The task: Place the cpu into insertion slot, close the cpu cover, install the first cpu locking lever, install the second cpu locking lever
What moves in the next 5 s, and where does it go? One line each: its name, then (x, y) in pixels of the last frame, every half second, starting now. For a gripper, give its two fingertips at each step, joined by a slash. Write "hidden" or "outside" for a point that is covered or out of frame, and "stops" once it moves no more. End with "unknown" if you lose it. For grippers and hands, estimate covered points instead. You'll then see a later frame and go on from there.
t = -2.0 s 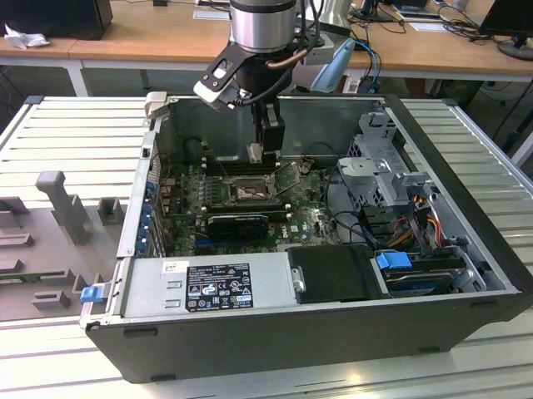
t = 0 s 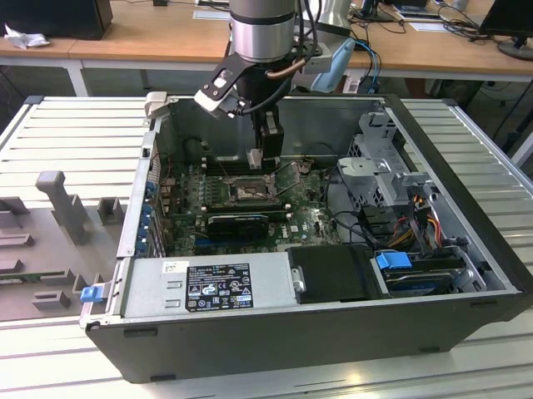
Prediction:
silver CPU chip: (261, 160) (261, 161) (260, 163) (260, 164) (260, 165) (259, 167) (258, 170) (255, 175) (253, 178) stops
gripper: (268, 169)/(263, 151) (268, 170)/(263, 153) (267, 171)/(262, 154) (267, 174)/(262, 156) (267, 175)/(262, 158) (267, 177)/(262, 159) (266, 180)/(262, 162) (265, 185)/(262, 167) (258, 187)/(255, 170) (255, 186)/(253, 170) (252, 191)/(250, 175)

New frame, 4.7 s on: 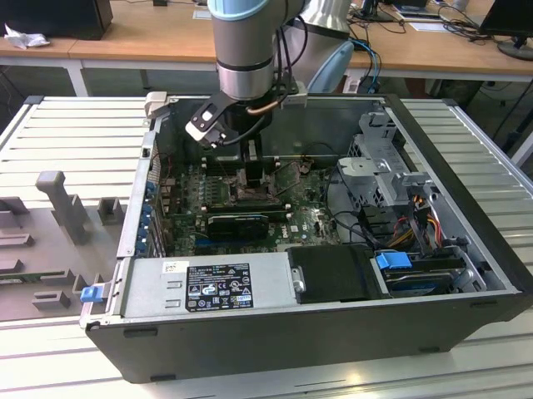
gripper: (253, 188)/(251, 171) (252, 193)/(250, 177) (252, 197)/(250, 180) (252, 198)/(250, 182) (252, 199)/(250, 183) (252, 199)/(250, 180) (253, 195)/(251, 176) (252, 190)/(251, 182) (252, 185)/(252, 185) (252, 182)/(252, 182) (252, 172)/(252, 172)

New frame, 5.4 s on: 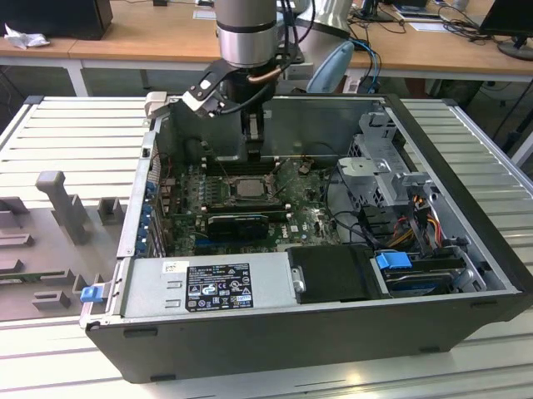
gripper: (253, 162)/(253, 162) (270, 161)/(270, 161) (279, 162)/(279, 162) (280, 163)/(280, 163) (284, 163)/(283, 163) (287, 163)/(287, 163) (297, 163)/(297, 163) (304, 166)/(304, 166) (304, 170)/(304, 170) stops

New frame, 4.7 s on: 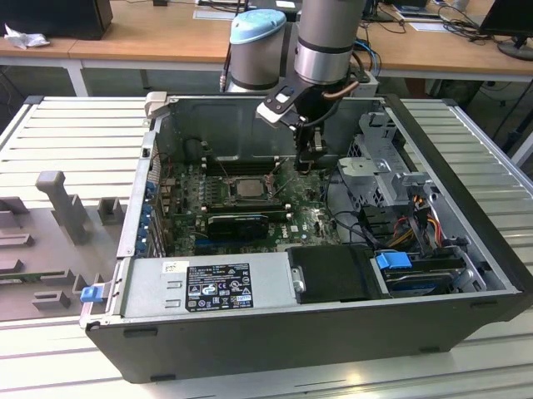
metal CPU socket cover: (282, 175) (280, 175) (275, 176) (268, 180) (260, 183) (253, 187) stops
gripper: (301, 171)/(301, 170) (300, 171)/(299, 170) (296, 171)/(296, 171) (291, 171)/(291, 171) (281, 171)/(281, 171) (273, 173)/(272, 173) (267, 178)/(267, 177) (259, 178)/(259, 178) (256, 178)/(255, 178) (254, 178)/(254, 178) (254, 169)/(254, 169)

